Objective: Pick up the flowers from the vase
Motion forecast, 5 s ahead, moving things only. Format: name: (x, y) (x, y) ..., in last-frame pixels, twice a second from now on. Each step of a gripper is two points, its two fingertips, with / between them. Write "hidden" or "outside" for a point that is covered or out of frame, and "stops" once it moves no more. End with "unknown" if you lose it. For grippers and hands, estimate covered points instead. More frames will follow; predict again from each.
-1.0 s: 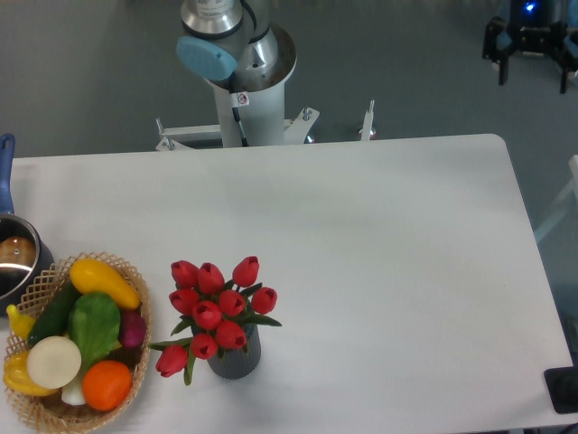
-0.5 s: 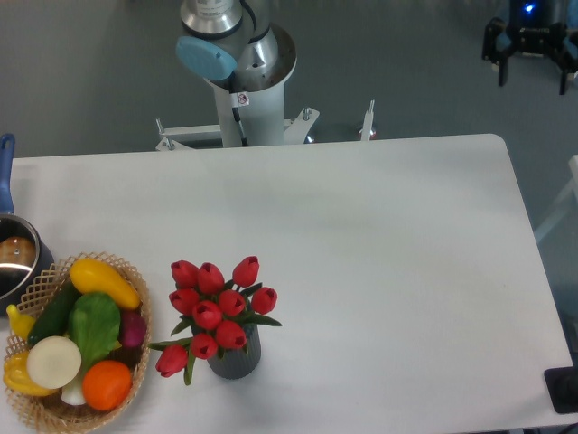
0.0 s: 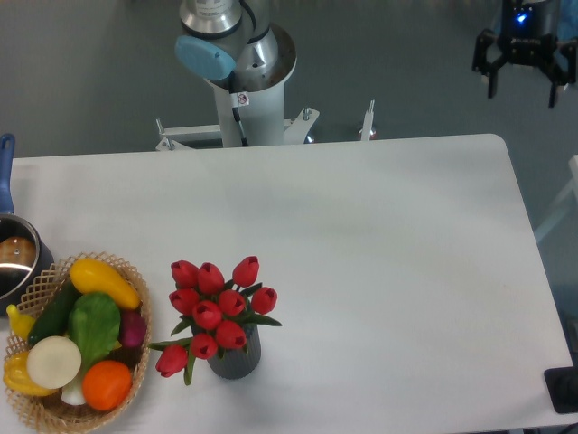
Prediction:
red tulip bouquet: (217, 314) (217, 314) (217, 314) (217, 314) (217, 314) (217, 314) (217, 314) (217, 314) (215, 315) (208, 312) (200, 308)
gripper: (552, 102)/(495, 95) (536, 118)/(478, 112) (504, 154)/(448, 143) (452, 208)/(398, 188) (398, 244)/(348, 216) (355, 276)/(309, 241) (300, 291)/(260, 250) (266, 306)/(229, 262) (258, 326)/(221, 281) (240, 329)/(205, 283) (229, 330)/(195, 283)

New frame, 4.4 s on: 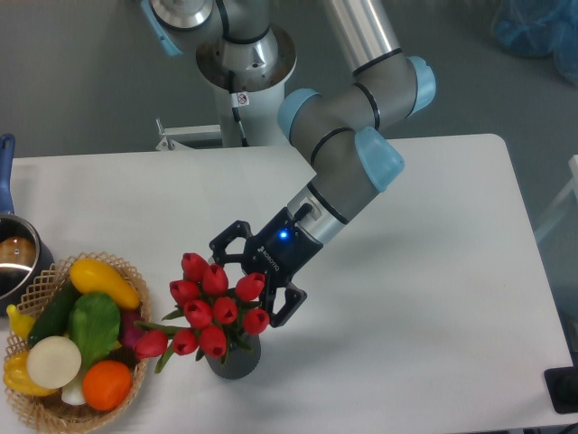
red tulip bouquet: (209, 313) (201, 308) (194, 304) (189, 302) (189, 299) (196, 290) (197, 271) (192, 244) (192, 219) (228, 197) (387, 180)
gripper: (241, 330)/(205, 283) (231, 330)/(197, 283) (223, 330)/(194, 290) (215, 326)/(198, 302) (212, 321)/(205, 310) (219, 315)/(213, 307) (220, 300)/(213, 291) (210, 284)/(201, 273) (205, 260)/(195, 249) (230, 238)/(218, 227) (386, 221)/(371, 213)

